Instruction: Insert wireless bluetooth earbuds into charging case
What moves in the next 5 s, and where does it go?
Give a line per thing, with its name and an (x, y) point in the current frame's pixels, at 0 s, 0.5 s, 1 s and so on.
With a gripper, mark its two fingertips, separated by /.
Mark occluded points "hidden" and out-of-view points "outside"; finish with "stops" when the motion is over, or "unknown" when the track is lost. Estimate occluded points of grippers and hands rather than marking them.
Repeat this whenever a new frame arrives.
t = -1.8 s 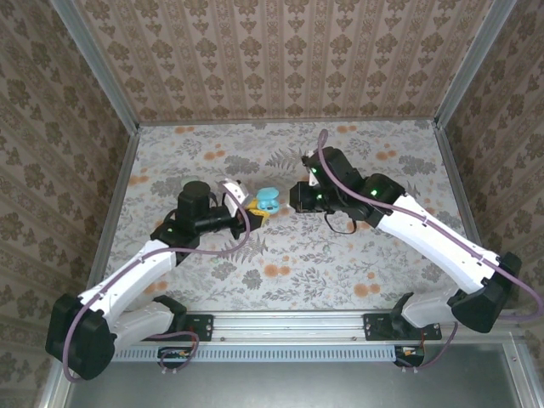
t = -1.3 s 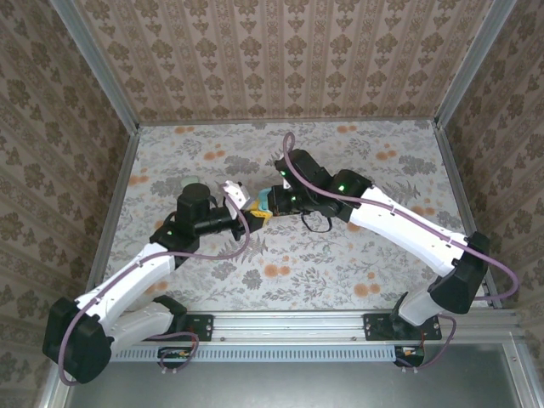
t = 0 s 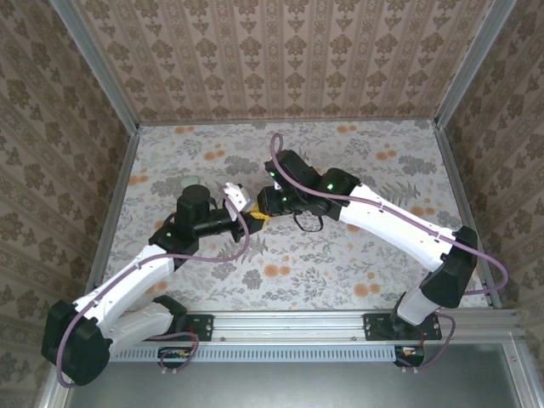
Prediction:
small blue earbud: hidden hidden (337, 192) hidden (337, 192) (337, 192) (337, 200) (338, 207) stops
robot's right gripper: (260, 198)/(267, 197) (258, 199)/(269, 197) (292, 167)/(304, 168) (331, 180)/(341, 182) (333, 181)/(338, 182) (337, 177)/(341, 178) (340, 193)/(344, 194) (335, 195)/(339, 196) (338, 191)/(344, 193) (338, 197)/(345, 198) (334, 202)/(341, 202)

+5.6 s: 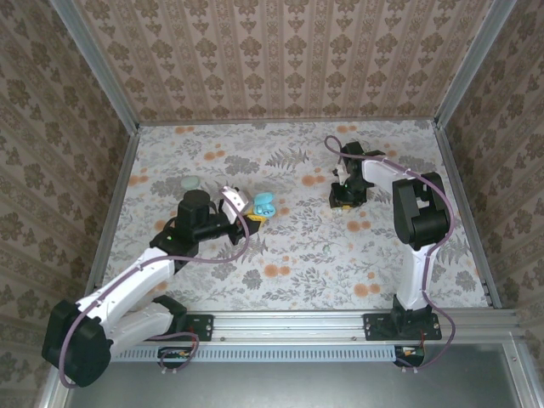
robot's right gripper: (334, 203)/(341, 203) (332, 202)/(340, 205) (331, 196)/(341, 195) (335, 201)/(344, 198) (333, 205)/(342, 202) (335, 204)/(339, 203) (317, 192)/(321, 191) (289, 198)/(293, 196) (282, 196)/(286, 195) (276, 198)/(280, 196) (275, 199)/(280, 197)

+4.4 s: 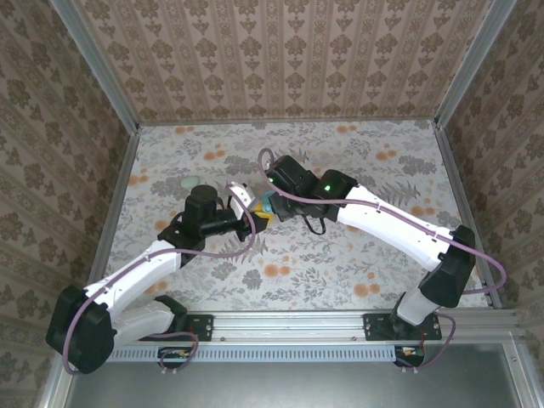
blue earbud charging case: (273, 203) (273, 204) (274, 204) (275, 205) (277, 206) (278, 209) (278, 206) (278, 201) (275, 198) (274, 195) (281, 185)
robot's left gripper: (269, 207)/(273, 214) (269, 208)/(273, 215) (269, 208)/(273, 215) (269, 208)/(274, 215) (272, 211)/(276, 218) (273, 209)/(277, 216) (274, 204)/(278, 211) (274, 200)/(278, 207) (274, 197)/(278, 203) (260, 189)/(277, 210) (224, 186)/(248, 199)
robot's right gripper: (276, 197)/(280, 195) (276, 198)/(280, 196) (273, 201)/(280, 198) (270, 197)/(281, 192) (280, 169)/(291, 166) (267, 190)/(276, 189) (291, 186)/(304, 189) (273, 185)/(283, 192) (271, 185)/(275, 190) (271, 181)/(274, 186) (276, 174)/(282, 176)

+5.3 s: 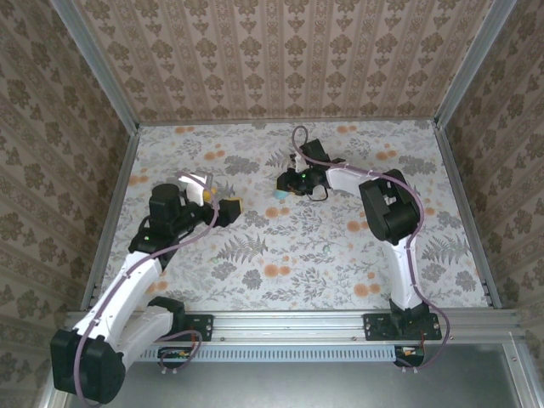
robot's left gripper: (216, 191)/(240, 198) (218, 194)/(241, 199) (202, 190)/(227, 189) (177, 195)/(200, 179) (176, 189)/(198, 174) (177, 187)/(198, 174) (181, 183)/(197, 175) (185, 188)/(197, 181) (190, 199)/(201, 194) (171, 181)/(190, 171) (162, 188)/(190, 181)
robot's right gripper: (277, 183)/(283, 185) (282, 180)/(293, 183) (291, 178)/(305, 180) (298, 170)/(314, 171) (301, 173)/(317, 175) (302, 175)/(318, 176) (302, 173)/(317, 175) (302, 175)/(317, 177) (291, 182)/(307, 183) (277, 189)/(293, 189) (261, 194)/(277, 193)

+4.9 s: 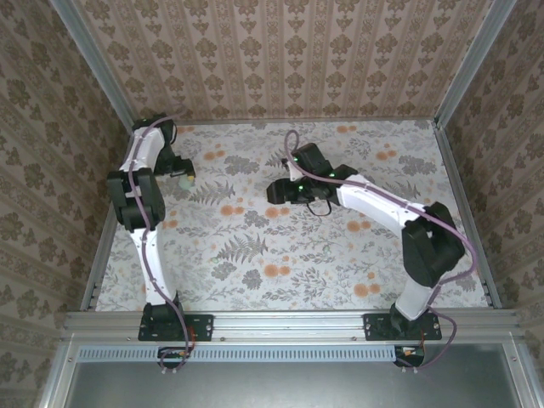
pale green earbud charging case: (186, 182) (187, 181) (194, 178) hidden (204, 175) (208, 174) (221, 172) stops
robot's left gripper: (160, 187)/(188, 179) (176, 181)/(202, 176) (189, 183)/(214, 179) (210, 190)/(236, 193) (188, 173)/(214, 163) (202, 178)/(224, 165) (218, 180)/(243, 172) (217, 179)/(243, 172) (213, 175)/(238, 168) (214, 166)/(237, 158) (211, 170)/(229, 164)
robot's right gripper: (268, 192)/(284, 191) (256, 200)/(272, 198) (258, 200)/(274, 198) (264, 200)/(280, 198) (269, 201)/(286, 199) (272, 201)/(289, 199) (274, 203)/(291, 201) (277, 204)/(294, 201) (279, 203)/(296, 200) (291, 200)/(307, 198) (292, 199)/(309, 198)

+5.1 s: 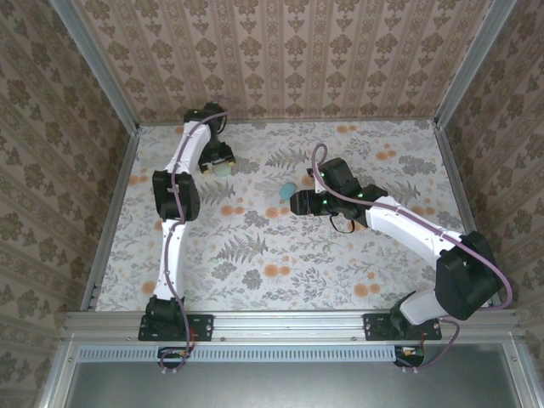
pale green earbud charging case: (223, 169) (223, 170) (229, 176) (235, 183) (235, 183) (238, 186) (251, 205) (259, 223) (259, 223) (271, 229) (275, 232)
robot's left gripper: (211, 171)/(228, 165) (215, 172)/(229, 166) (220, 179)/(233, 175) (236, 196)/(250, 194) (224, 161)/(237, 157) (230, 183)/(242, 178) (249, 204)/(262, 201) (240, 209)/(253, 206) (245, 217)/(246, 216) (263, 228)/(263, 228) (252, 231)/(255, 230)
robot's right gripper: (292, 199)/(308, 198) (293, 198)/(310, 196) (294, 195)/(311, 194) (293, 196)/(309, 195) (292, 195)/(308, 195) (294, 197)/(311, 196) (295, 196)/(312, 196) (284, 212)/(300, 213) (272, 230)/(278, 231) (278, 226)/(282, 226) (278, 219)/(292, 217)

